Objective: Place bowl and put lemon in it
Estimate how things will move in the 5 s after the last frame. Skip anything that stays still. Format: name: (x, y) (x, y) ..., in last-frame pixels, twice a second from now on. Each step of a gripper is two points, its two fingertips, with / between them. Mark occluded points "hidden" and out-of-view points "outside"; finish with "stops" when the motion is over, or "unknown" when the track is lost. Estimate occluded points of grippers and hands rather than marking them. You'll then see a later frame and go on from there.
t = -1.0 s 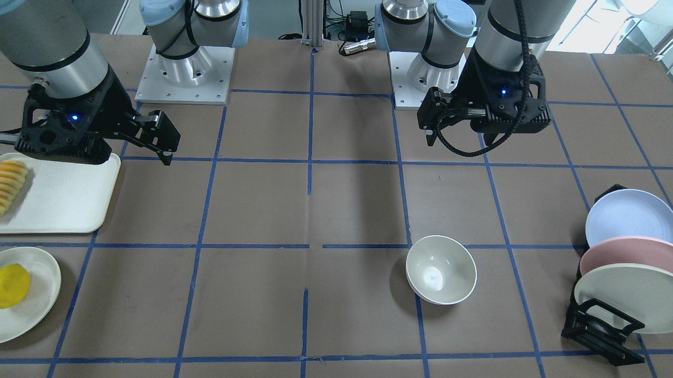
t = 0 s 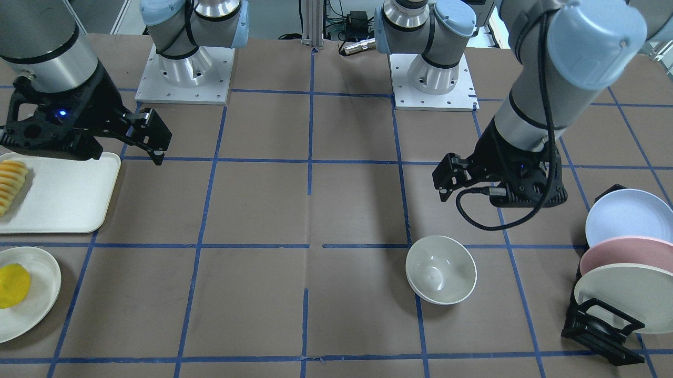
white bowl: (441, 270) (441, 270) (441, 270) (441, 270) (441, 271) (441, 273) (427, 258) (369, 240) (322, 235) (311, 237) (312, 238)
yellow lemon: (10, 286) (10, 286) (10, 286) (10, 286) (10, 286) (10, 286) (7, 286) (4, 281) (11, 271) (41, 258) (98, 244)
robot's left gripper: (493, 196)/(444, 196) (511, 251)/(467, 250) (497, 270)/(460, 269) (488, 274)/(455, 277) (479, 273)/(452, 276) (463, 273)/(462, 273) (455, 262)/(455, 262) (399, 237)/(399, 237) (344, 239)/(344, 239) (338, 242)/(338, 242) (343, 242)/(337, 242)
robot's right gripper: (159, 161)/(104, 156) (97, 179)/(42, 172) (66, 228)/(13, 226) (12, 262)/outside outside (11, 285)/outside (22, 286)/outside (21, 285)/outside (20, 273)/outside (59, 259)/(26, 263) (110, 246)/(77, 250)

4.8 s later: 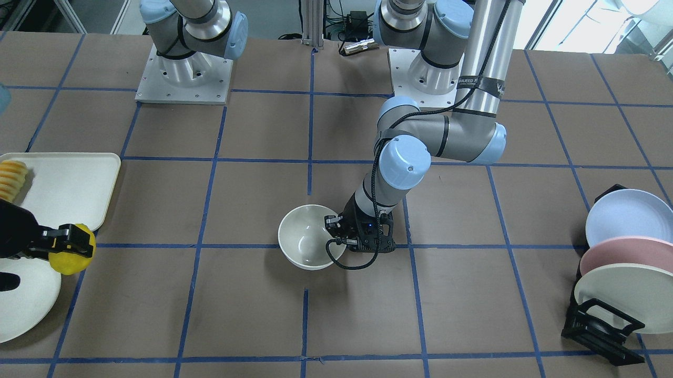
yellow lemon: (71, 250) (142, 233) (210, 218) (250, 226) (290, 234) (310, 240) (314, 243) stops
robot's left gripper: (340, 242)/(340, 242) (359, 239)/(333, 238) (425, 205)/(383, 205) (474, 160)/(427, 159) (486, 155)/(436, 153) stops
robot's right gripper: (90, 252)/(57, 256) (156, 233)/(123, 234) (229, 218)/(196, 216) (280, 224)/(250, 223) (311, 235)/(283, 233) (323, 236)/(297, 234) (326, 240)/(299, 238) (329, 239)/(290, 236) (295, 230)/(251, 226) (212, 208)/(165, 198) (193, 178)/(143, 173)

